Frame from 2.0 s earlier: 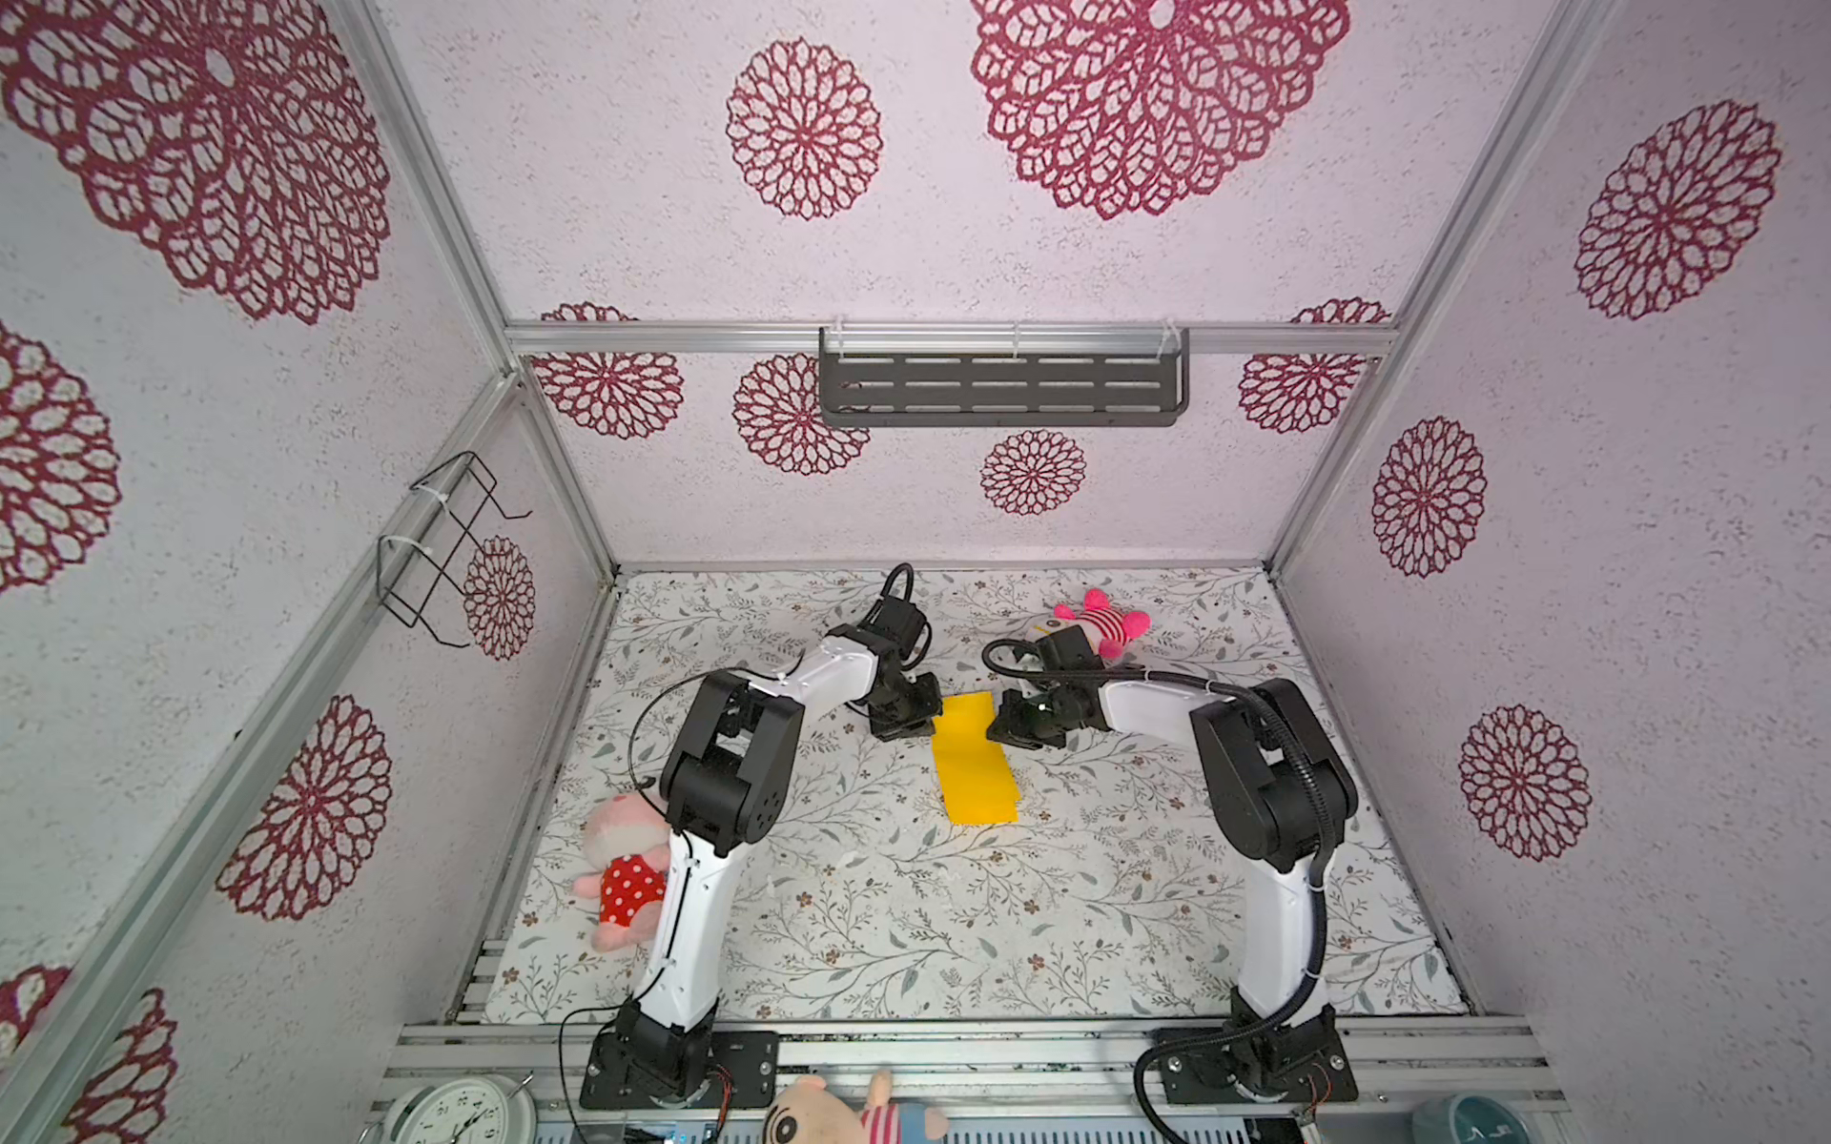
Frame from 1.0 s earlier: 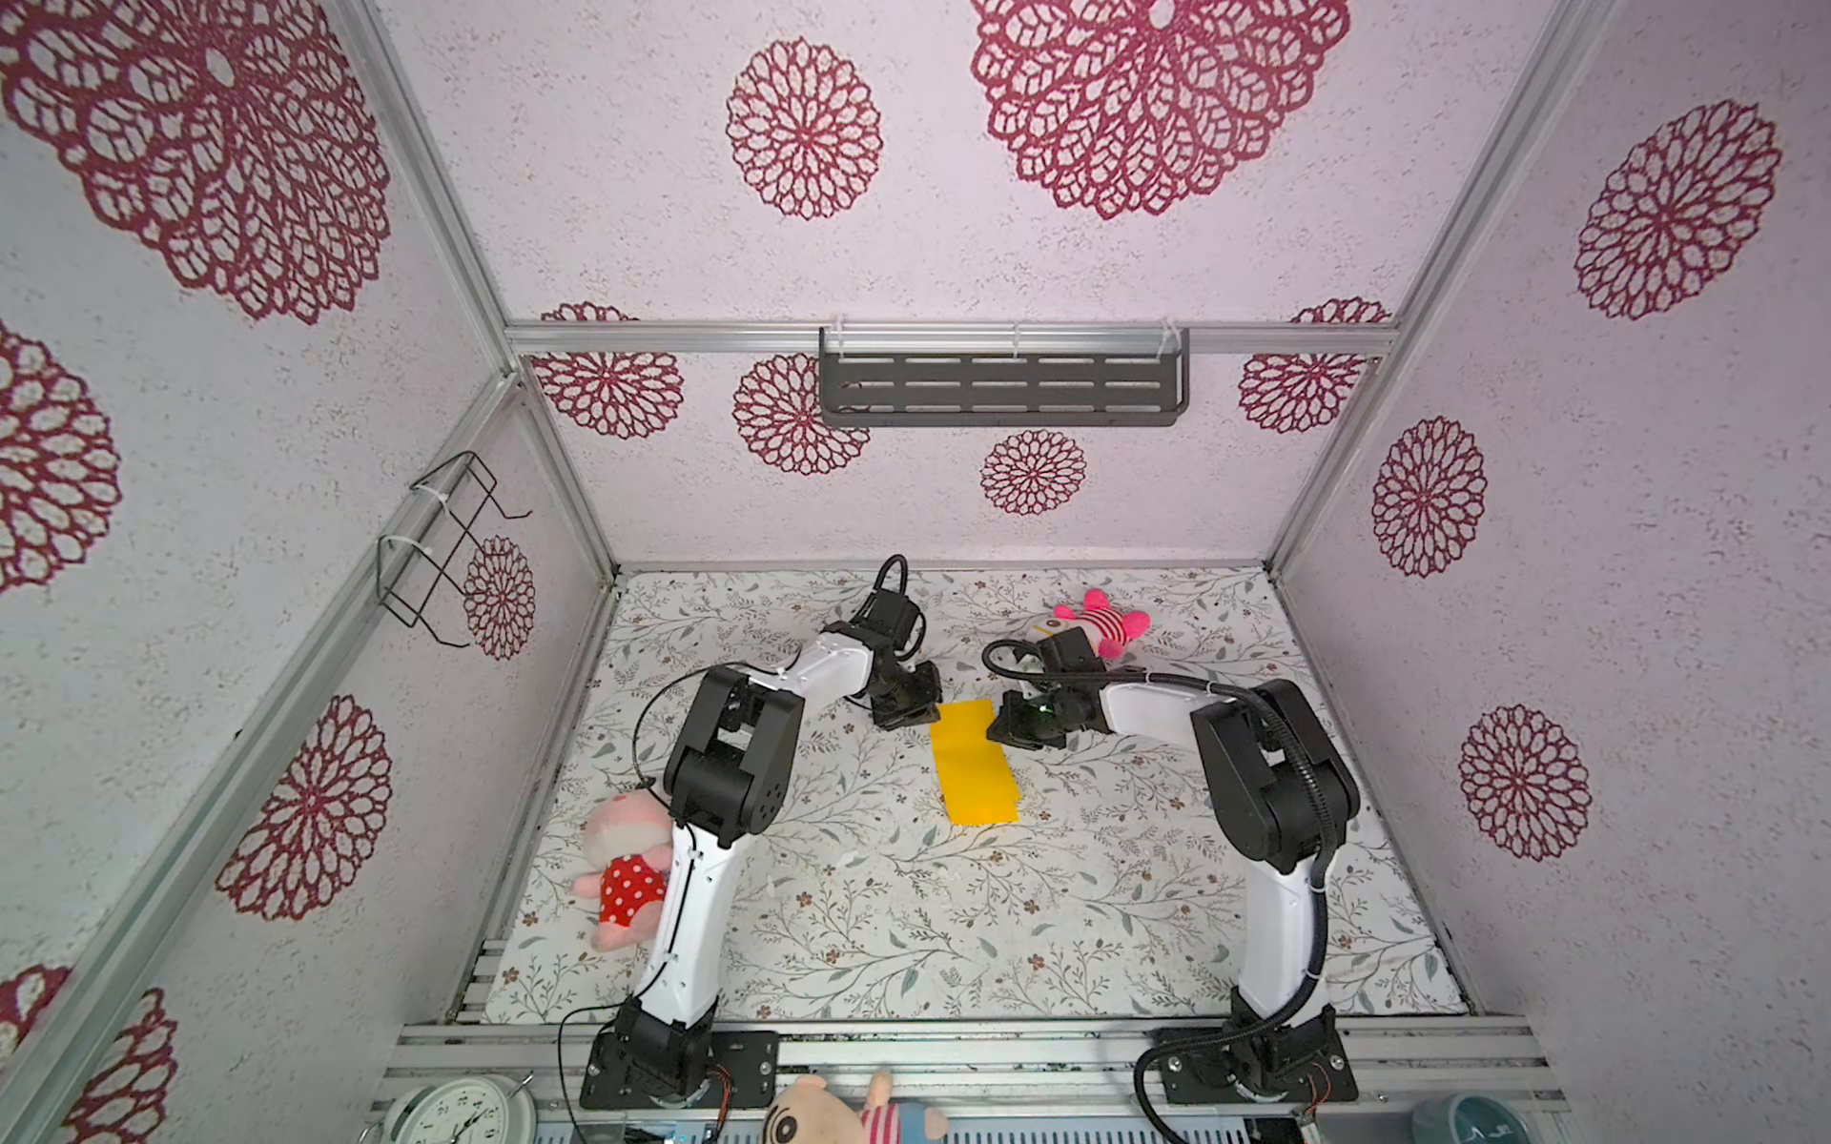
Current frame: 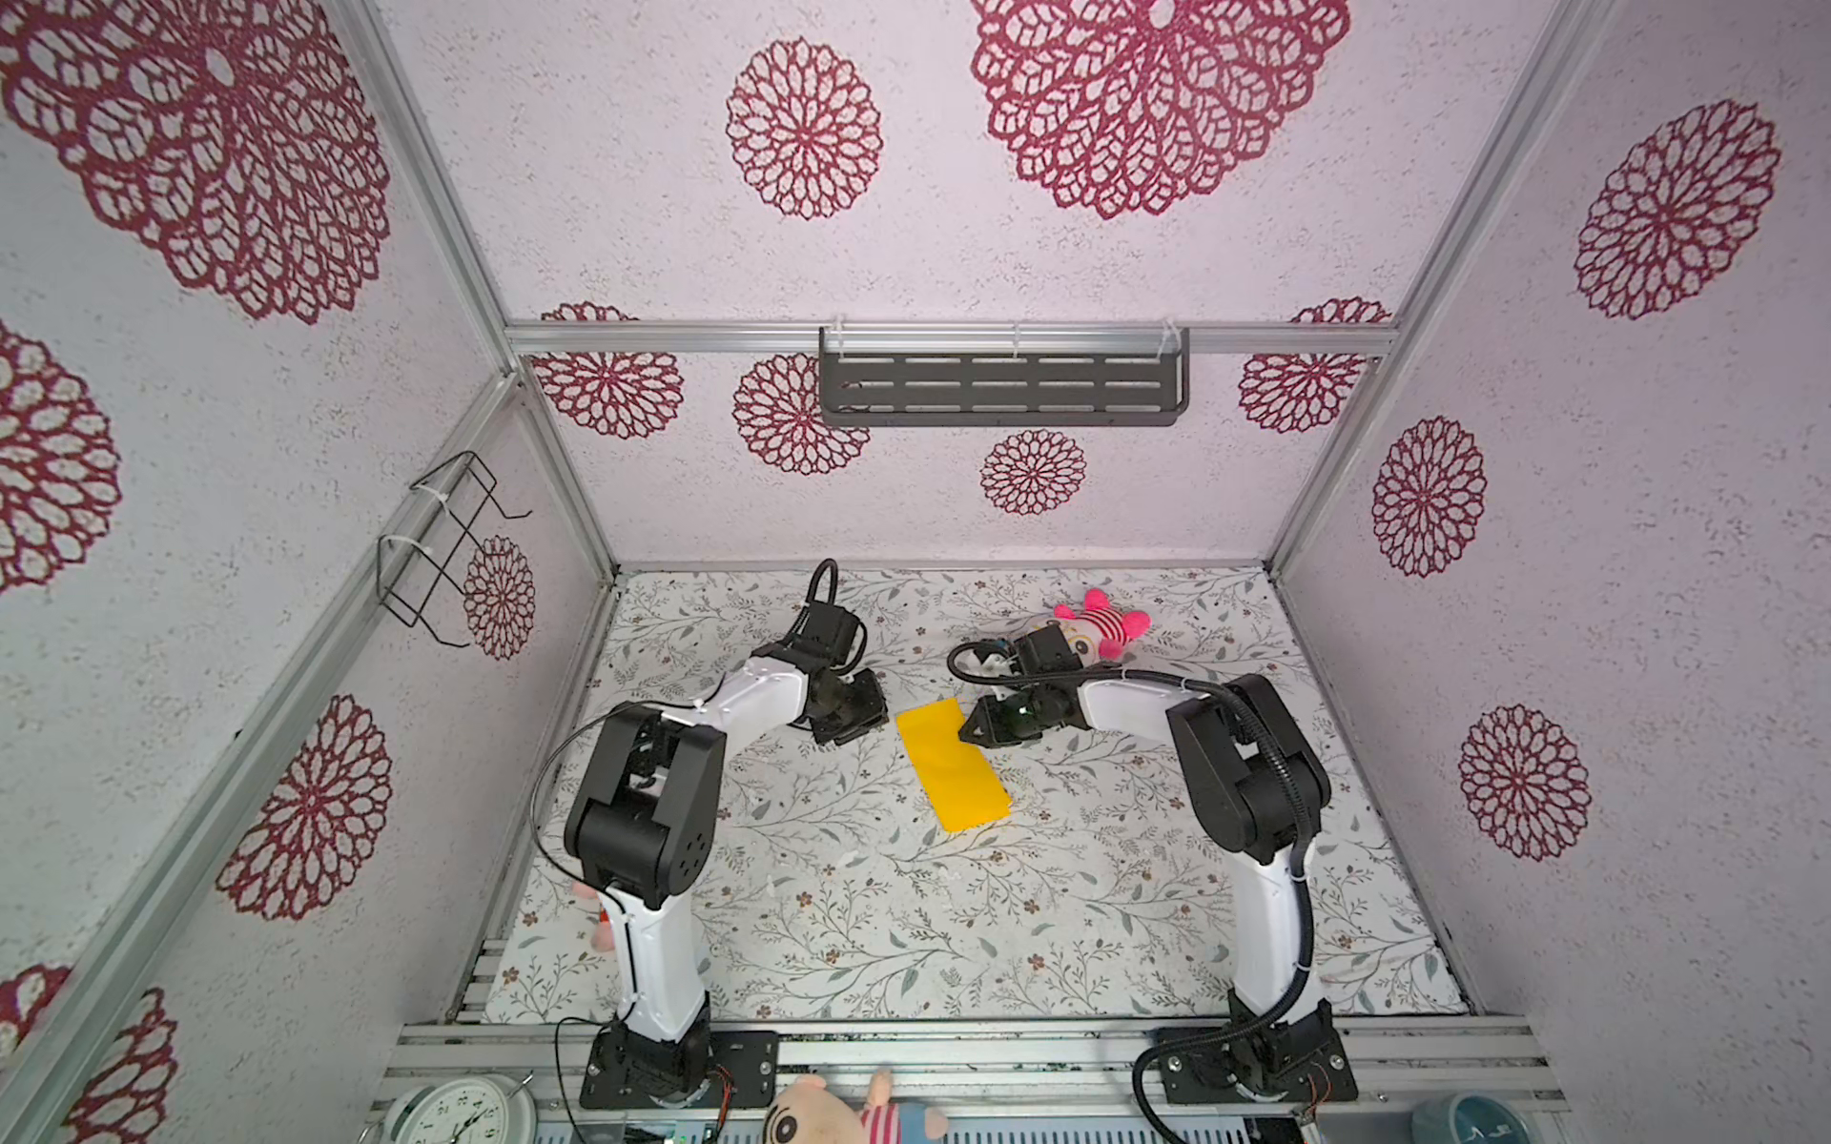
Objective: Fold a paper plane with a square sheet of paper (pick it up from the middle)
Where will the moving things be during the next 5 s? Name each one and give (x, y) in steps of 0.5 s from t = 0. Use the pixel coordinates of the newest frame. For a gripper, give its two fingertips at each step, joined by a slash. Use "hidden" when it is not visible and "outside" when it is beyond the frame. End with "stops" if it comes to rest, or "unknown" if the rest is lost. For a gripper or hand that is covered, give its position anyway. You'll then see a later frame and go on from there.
robot's left gripper: (870, 728)/(888, 719) (905, 729)/(910, 726) (903, 739)/(905, 738) (894, 752)/(896, 751) (888, 764)/(892, 762) (889, 764)/(892, 762) (896, 760)/(901, 757) (912, 774)/(915, 773) stops
robot's right gripper: (960, 737)/(964, 737) (948, 745)/(957, 743) (936, 799)/(948, 799) (957, 799)/(973, 799) (952, 774)/(959, 775) (931, 789)/(936, 790) (936, 799)/(940, 801) (936, 800)/(940, 801) (937, 800)/(941, 801) (956, 812)/(961, 813) (962, 810)/(968, 811)

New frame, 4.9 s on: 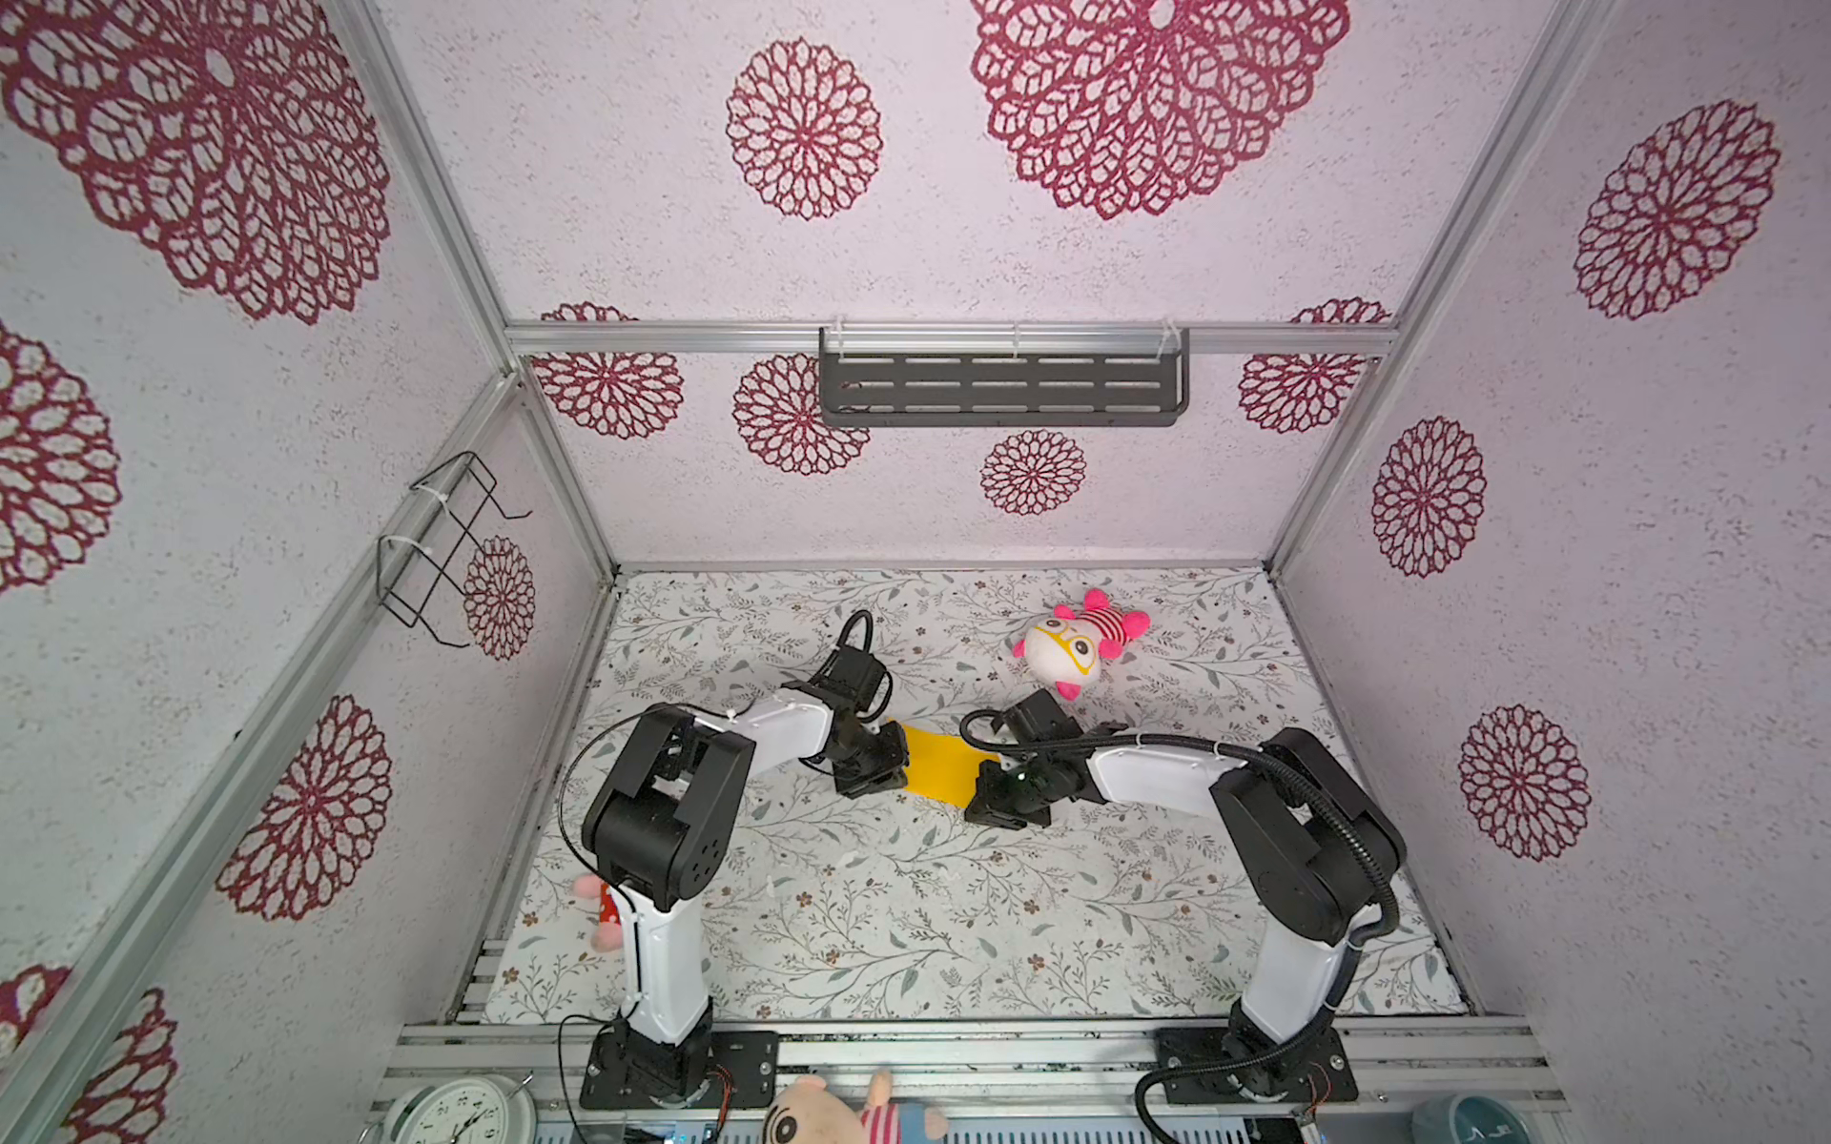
robot's left gripper: (904, 783)/(904, 782) (904, 783)/(905, 783) (904, 783)/(905, 783) (904, 783)/(905, 783) (905, 782)/(907, 782) (896, 779)/(901, 778) (858, 767)/(863, 767) (842, 751)/(867, 744) (871, 777)/(898, 759) (903, 749)/(930, 733) (910, 729)/(938, 714)
robot's right gripper: (967, 816)/(972, 817) (951, 789)/(958, 791) (970, 805)/(977, 806) (1000, 817)/(1007, 819) (964, 781)/(971, 783) (970, 800)/(976, 802) (970, 800)/(976, 801) (973, 738)/(1002, 744) (986, 738)/(1016, 742) (995, 792)/(1021, 800) (1005, 771)/(1028, 786)

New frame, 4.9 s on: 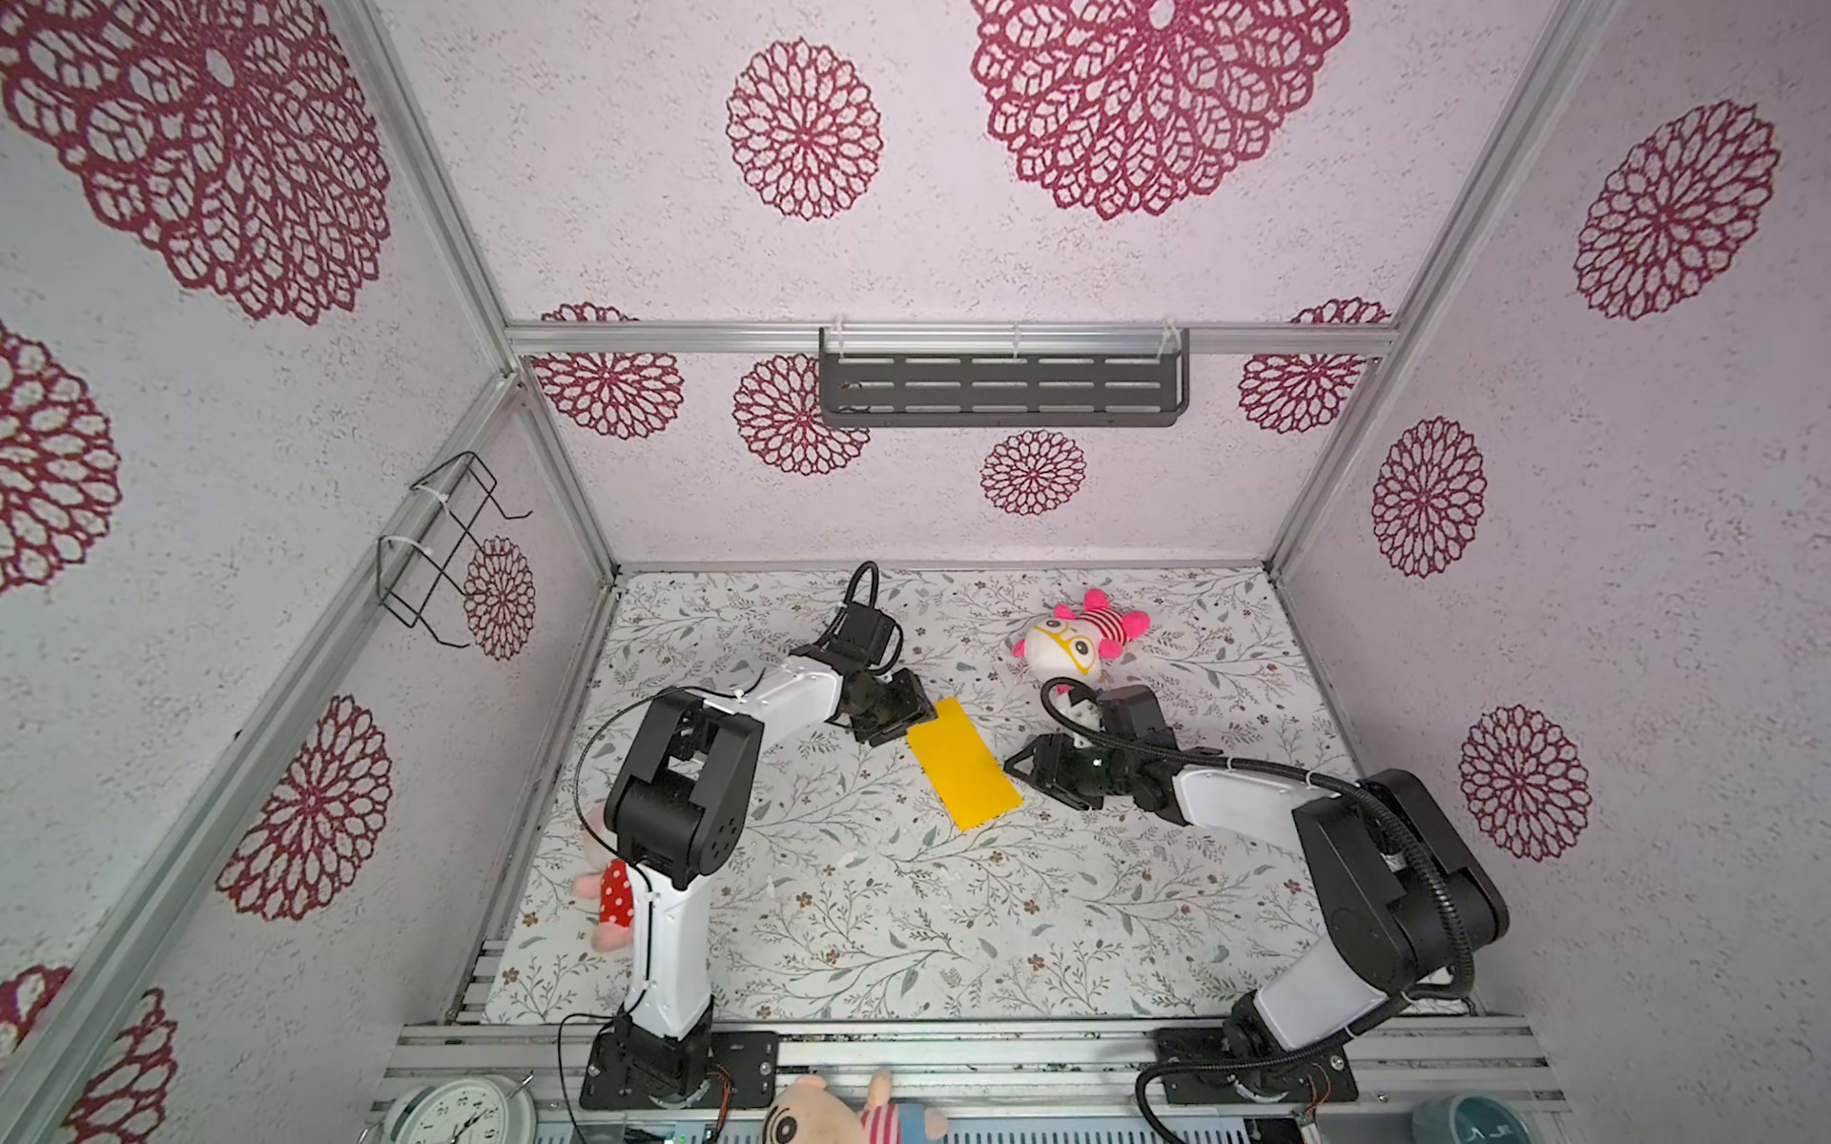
robot's left gripper: (908, 729)/(936, 714) (914, 734)/(941, 717) (916, 739)/(942, 723) (915, 744)/(941, 728) (915, 744)/(941, 728) (916, 744)/(943, 727) (916, 744)/(942, 727) (915, 744)/(942, 727) (915, 744)/(942, 727) (919, 747)/(944, 729) (932, 760)/(945, 751)
robot's right gripper: (1005, 767)/(1029, 781) (1004, 786)/(1024, 800) (998, 781)/(1012, 793) (994, 786)/(1006, 798) (999, 787)/(1013, 801) (995, 785)/(1007, 799) (991, 786)/(997, 794) (996, 793)/(1000, 797) (992, 777)/(995, 781) (1001, 795)/(1002, 796) (1008, 807)/(1009, 809)

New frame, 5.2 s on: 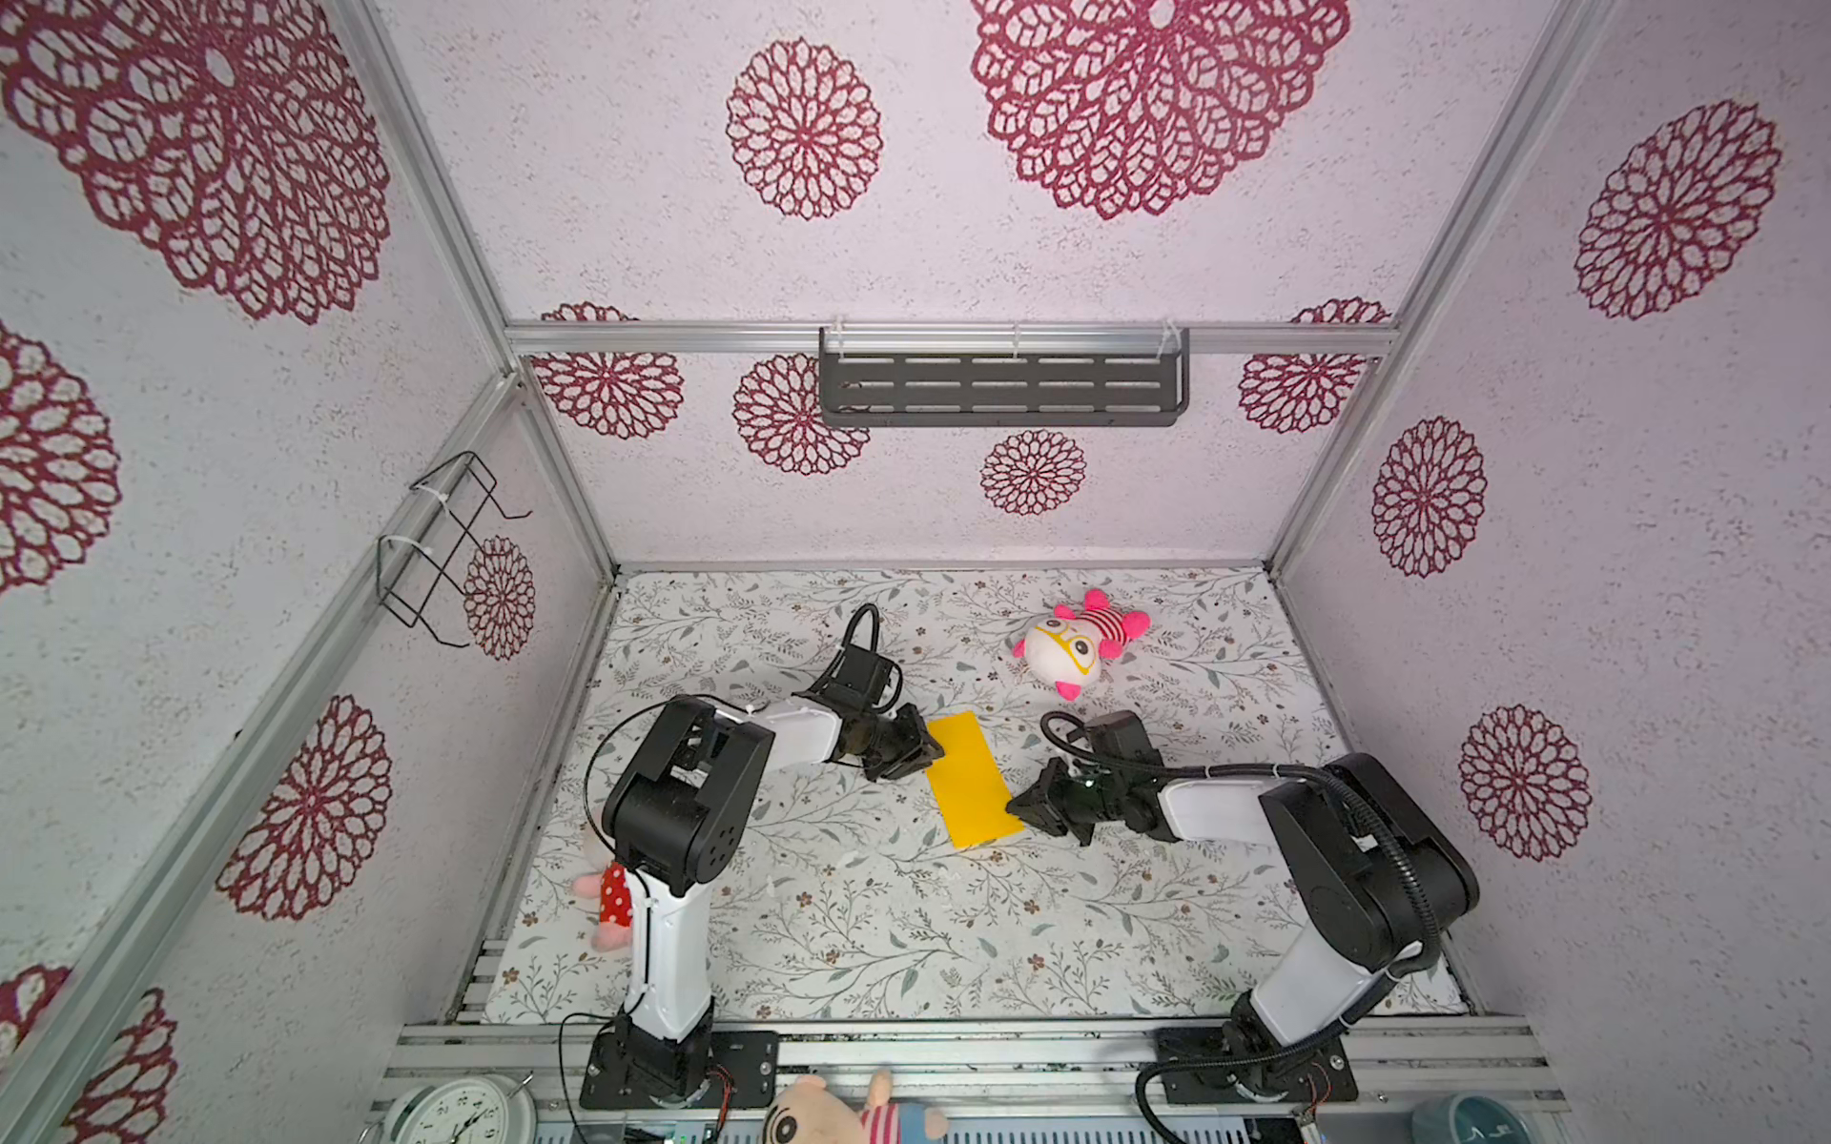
robot's right gripper: (1007, 808)/(1009, 811) (993, 795)/(994, 796) (963, 788)/(964, 788) stops

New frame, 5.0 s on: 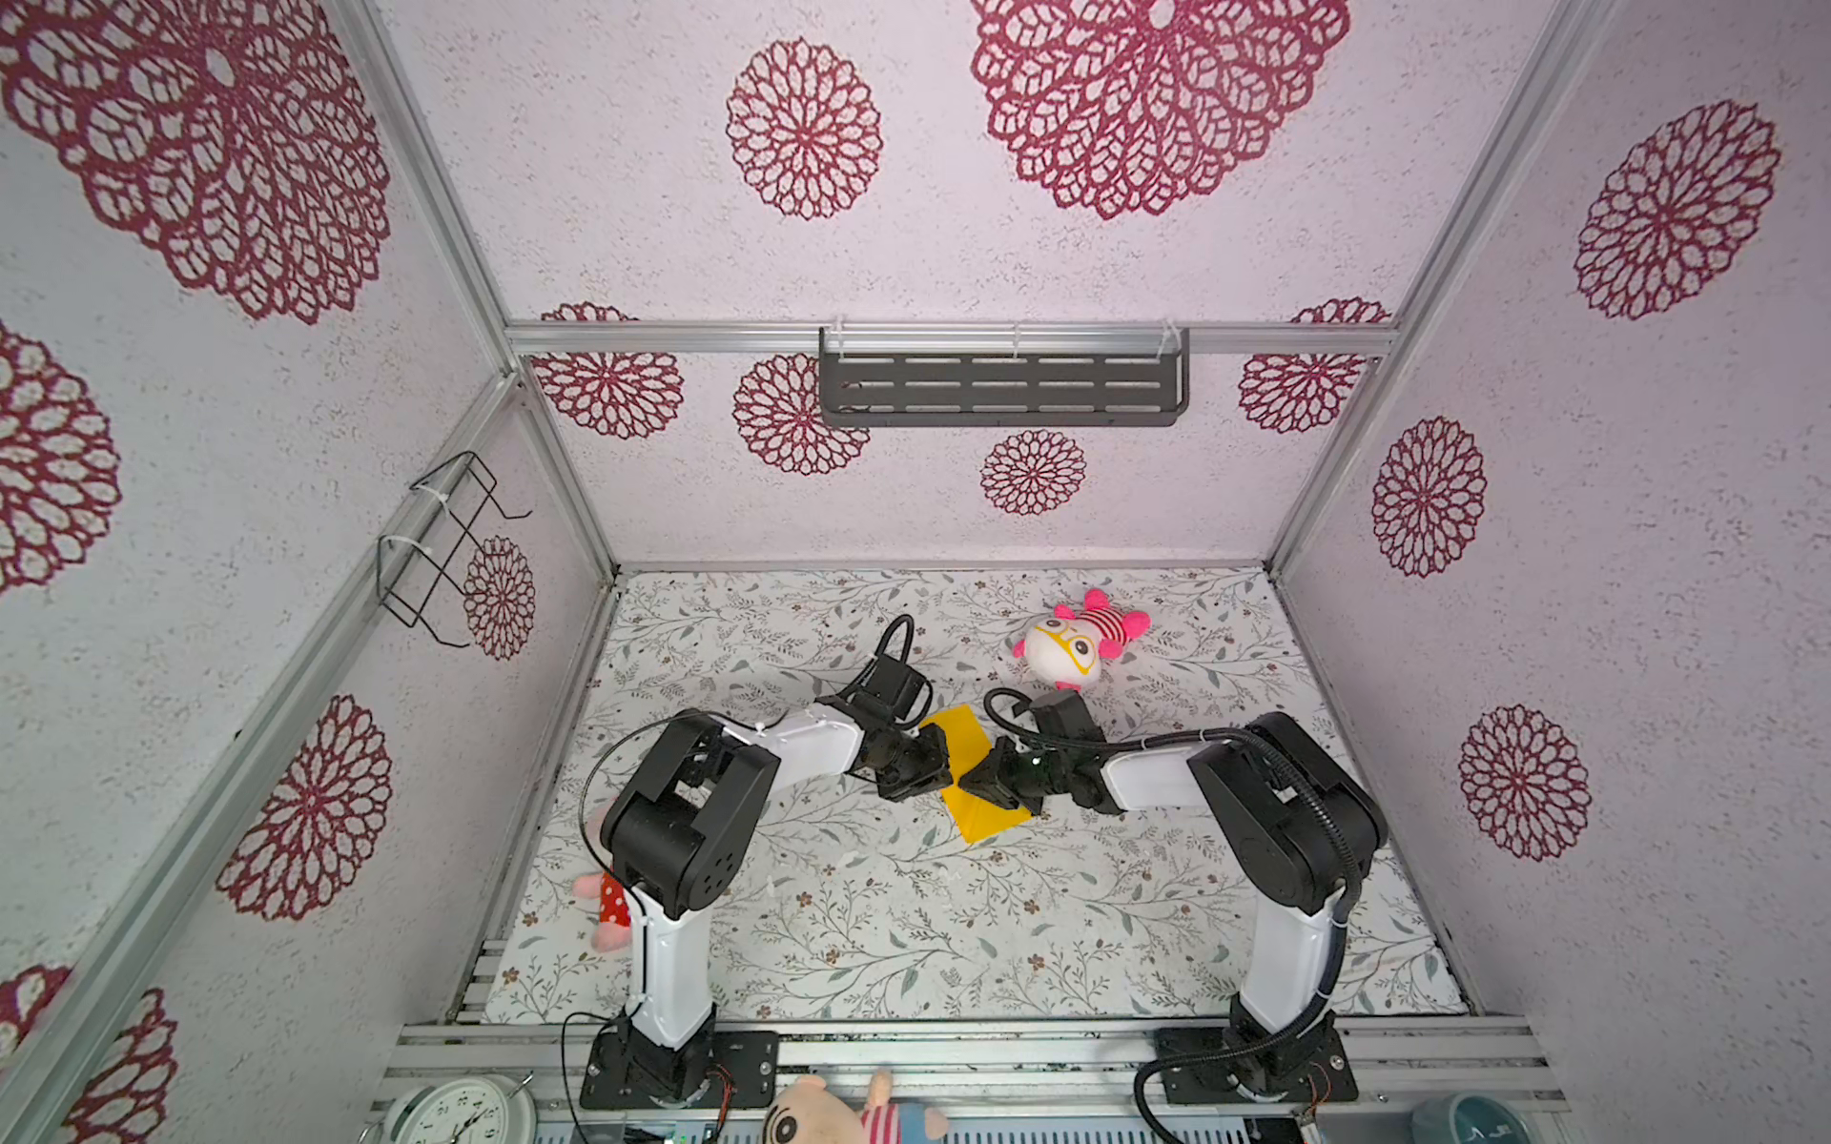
robot's right gripper: (962, 782)/(965, 786) (963, 783)/(966, 785) (958, 811)/(959, 812) (966, 833)/(967, 834) (957, 802)/(959, 803) (967, 819)/(969, 819) (966, 780)/(968, 781) (986, 794)/(988, 795) (976, 760)/(978, 760) (998, 763)/(1000, 763) (976, 772)/(977, 772)

